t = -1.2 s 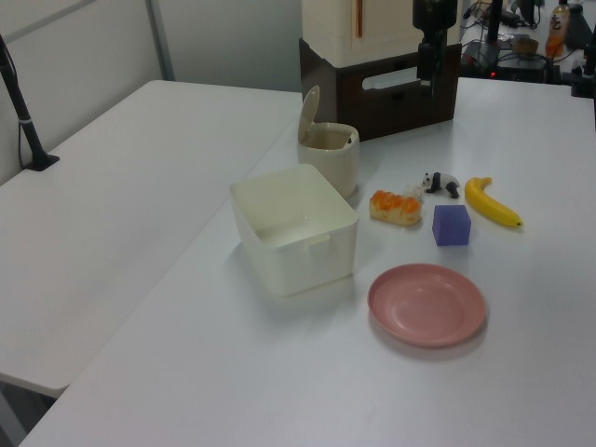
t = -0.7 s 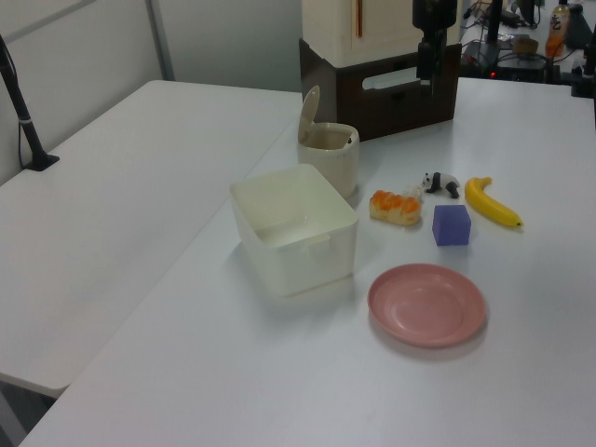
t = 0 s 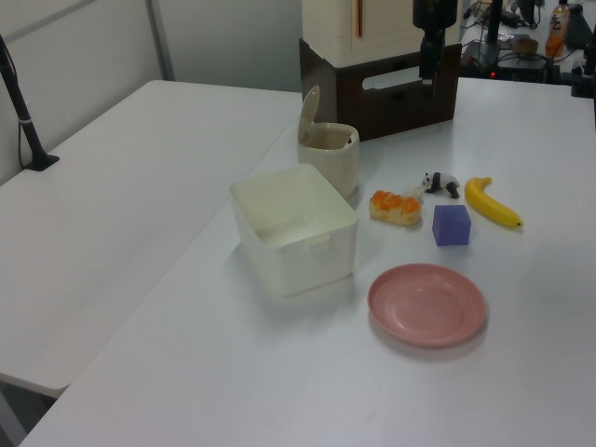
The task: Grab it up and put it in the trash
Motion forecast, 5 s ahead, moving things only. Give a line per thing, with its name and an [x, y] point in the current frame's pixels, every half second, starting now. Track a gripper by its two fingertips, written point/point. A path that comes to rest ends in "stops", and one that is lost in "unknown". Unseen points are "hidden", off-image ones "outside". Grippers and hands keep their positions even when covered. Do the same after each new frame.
crumpled white paper: [413, 193] [413, 193] [413, 193] [413, 193] [411, 192] [409, 190] [414, 191] [417, 193] [417, 192] [419, 186] [418, 158]
gripper: [434, 74]/[428, 95] [428, 77]/[441, 96] [418, 101]/[443, 116] [407, 149]/[433, 166] [394, 173]/[418, 192] [395, 181]/[416, 199] [404, 185]/[428, 201] [405, 188]/[430, 202] [413, 192]/[422, 198] [417, 188]/[426, 192] [419, 160]/[428, 164]

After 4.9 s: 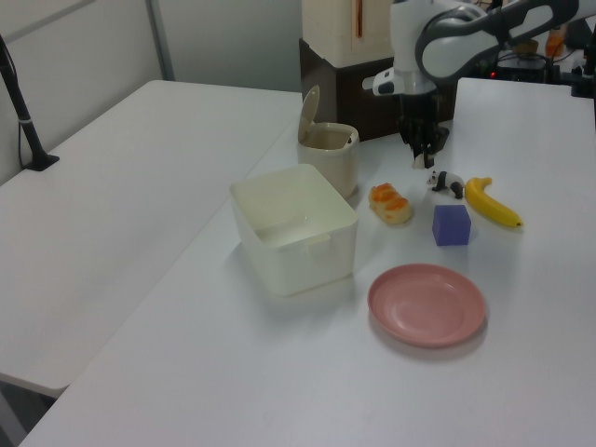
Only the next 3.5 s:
crumpled white paper: [421, 161] [408, 146] [367, 121] [336, 117] [322, 131] hidden hidden hidden
gripper: [420, 162]/[429, 166] [408, 149]/[414, 155] [366, 117]/[365, 126] [336, 114]/[332, 124] [334, 115]/[326, 129] [353, 122]/[346, 136] [409, 96]/[403, 114] [447, 80]/[436, 100]

